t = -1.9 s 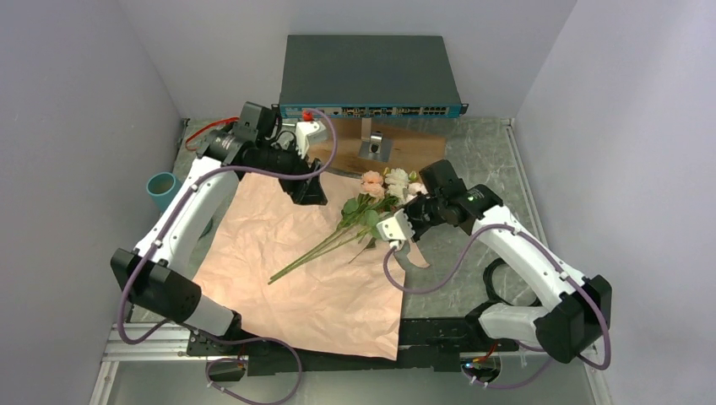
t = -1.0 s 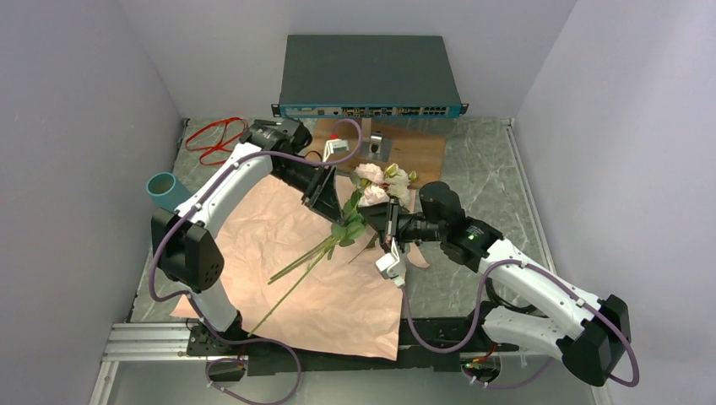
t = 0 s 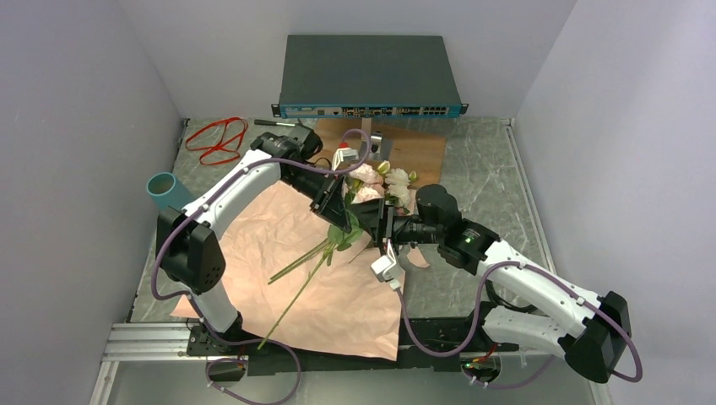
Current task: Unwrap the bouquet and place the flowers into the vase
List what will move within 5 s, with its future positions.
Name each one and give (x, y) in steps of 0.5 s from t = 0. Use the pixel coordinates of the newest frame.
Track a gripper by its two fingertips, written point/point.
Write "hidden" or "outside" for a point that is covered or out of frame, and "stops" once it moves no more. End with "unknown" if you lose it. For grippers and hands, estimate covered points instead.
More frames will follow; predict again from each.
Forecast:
pale pink flower stem: (337, 239) (289, 160) (170, 56) (105, 61) (96, 73) (102, 92) (124, 122) (128, 135) stops
robot's left gripper: (350, 229)/(350, 229) (296, 160)/(297, 160) (169, 62)/(170, 62) (90, 36)/(92, 36) (72, 59)/(73, 58) (107, 99)/(109, 98) (118, 133)/(146, 124) (137, 155)/(175, 146) (232, 202)/(253, 208) (311, 221)/(315, 227) (356, 220)/(360, 225)
robot's right gripper: (354, 219)/(348, 209) (372, 226)/(363, 198) (371, 218)/(373, 181) (366, 213)/(368, 175) (363, 211)/(363, 172) (363, 212)/(364, 174) (362, 214)/(366, 175) (360, 218)/(366, 180) (360, 223)/(374, 188) (388, 213)/(412, 189) (405, 213)/(433, 196)

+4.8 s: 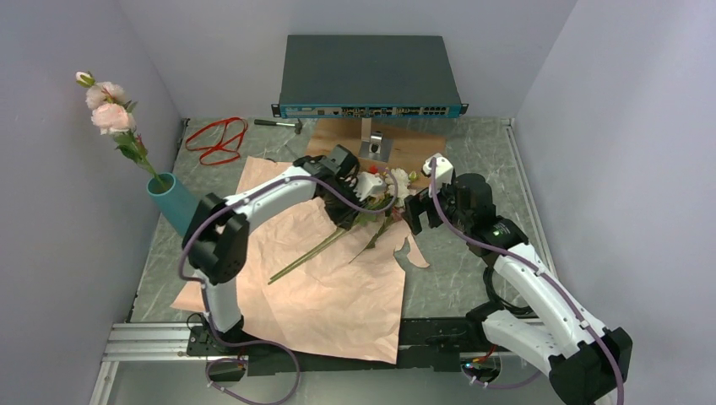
cream white flower stem: (356, 215) (356, 215) (356, 216) (355, 212) (356, 211) (319, 168) (270, 113) (182, 75) (66, 73) (55, 73) (53, 71)
robot's left gripper: (347, 225)/(350, 229) (365, 220)/(368, 225) (361, 218)/(368, 228) (360, 216)/(364, 222) (364, 217)/(364, 217) (370, 178)/(370, 178) (321, 135)/(321, 135) (189, 91)/(189, 91) (86, 103)/(86, 103) (51, 93)/(51, 93) (41, 61)/(41, 61)
robot's right gripper: (402, 213)/(429, 195) (410, 213)/(438, 199) (410, 213)/(438, 199) (408, 214)/(436, 201) (406, 215)/(434, 202) (408, 191)/(438, 178) (407, 185)/(436, 171) (402, 184)/(430, 168) (397, 184)/(423, 167) stops

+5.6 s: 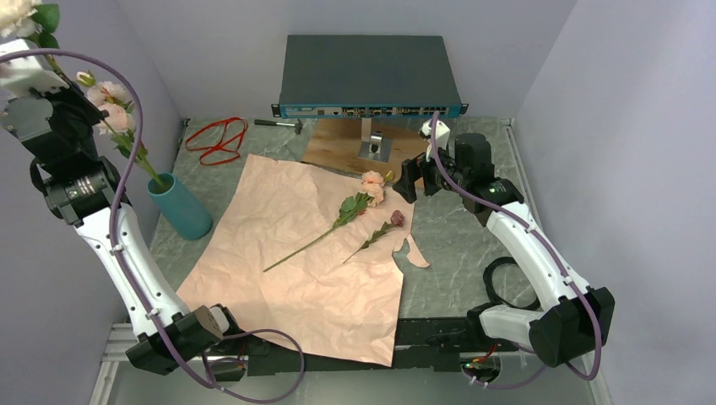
cream white flower stem: (62, 76) (74, 95) (67, 106) (71, 116) (76, 126) stops
peach flower stem: (342, 215) (342, 215) (342, 215) (342, 215) (342, 215) (342, 215) (342, 215) (342, 215) (342, 215) (341, 216) (305, 174)
robot's left gripper: (72, 82)/(72, 82) (99, 119)/(99, 119) (97, 137)/(108, 132) (122, 162)/(138, 155) (146, 173)/(171, 167) (222, 193)/(242, 200) (302, 204)/(312, 218) (344, 211)/(351, 220) (343, 220)/(347, 225) (340, 223)/(340, 223) (336, 211)/(336, 211)
robot's right gripper: (394, 185)/(419, 169) (394, 186)/(419, 169) (394, 186)/(419, 169) (394, 187)/(419, 170) (394, 188)/(419, 172) (395, 192)/(420, 175) (403, 198)/(429, 181) (411, 198)/(439, 181) stops

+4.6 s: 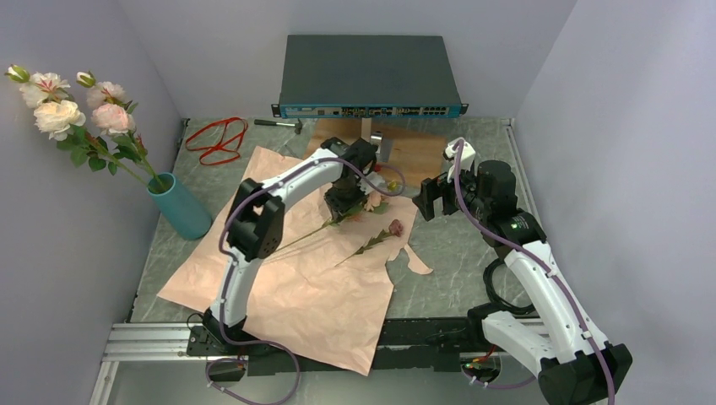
peach flower stem: (340, 217) (291, 157) (242, 97) (100, 73) (104, 85) (113, 98) (122, 111) (132, 117) (142, 123) stops
robot's left gripper: (338, 221)/(338, 221) (331, 209)/(331, 209) (275, 139)/(275, 139) (129, 94)/(129, 94) (89, 82)/(89, 82) (111, 105)/(111, 105) (149, 143)/(149, 143) (143, 166)/(175, 160) (170, 178)/(203, 175) (265, 197)/(281, 207) (344, 226)/(351, 238)
robot's right gripper: (414, 198)/(442, 182) (412, 194)/(441, 179) (405, 192)/(432, 178) (399, 187)/(424, 172) (393, 179)/(416, 162) (390, 174)/(413, 158) (392, 176)/(415, 160) (391, 177)/(415, 161) (391, 177)/(414, 162) (395, 181)/(419, 166) (413, 174)/(444, 165)

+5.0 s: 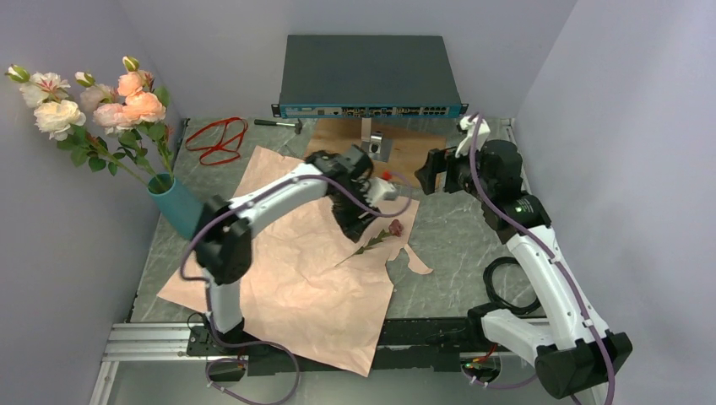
peach flower stem: (143, 123) (143, 123) (143, 123) (143, 123) (143, 123) (143, 123) (144, 123) (145, 122) (145, 122) (152, 122) (168, 123)
small mauve rose: (375, 241) (375, 241) (376, 242) (374, 238) (344, 195) (260, 157) (178, 136) (142, 150) (142, 154) (145, 158) (153, 162)
robot's left gripper: (351, 228)/(357, 241) (372, 233)/(378, 245) (375, 243)/(377, 247) (375, 240)/(375, 240) (350, 195)/(350, 195) (280, 148)/(280, 148) (186, 144)/(186, 144) (143, 141)/(143, 141) (134, 133)/(134, 133) (144, 142)/(144, 142) (149, 163)/(156, 162)
robot's right gripper: (417, 171)/(448, 163) (435, 158)/(469, 156) (439, 158)/(473, 156) (437, 159)/(470, 157) (434, 158)/(467, 155) (419, 164)/(447, 158) (399, 167)/(424, 158) (385, 181)/(406, 165) (385, 192)/(403, 175) stops

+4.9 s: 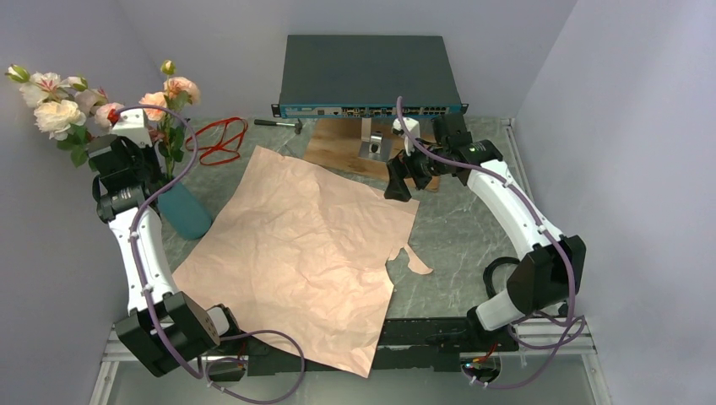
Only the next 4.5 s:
small mauve rose: (151, 162) (164, 163) (172, 164) stops
robot's left gripper: (149, 161)/(154, 160) (147, 176)/(180, 173) (175, 180)/(210, 187) (224, 229)/(247, 246) (243, 251)/(256, 267) (259, 224)/(268, 236) (288, 199)/(296, 213) (292, 198)/(304, 220) (251, 178)/(277, 200) (187, 200)/(227, 205)
robot's right gripper: (385, 195)/(402, 176) (387, 201)/(403, 181) (377, 220)/(386, 197) (374, 233)/(379, 212) (386, 236)/(391, 219) (402, 231)/(409, 217) (426, 237)/(434, 224) (408, 224)/(423, 203) (411, 206)/(434, 182) (424, 212)/(453, 192)

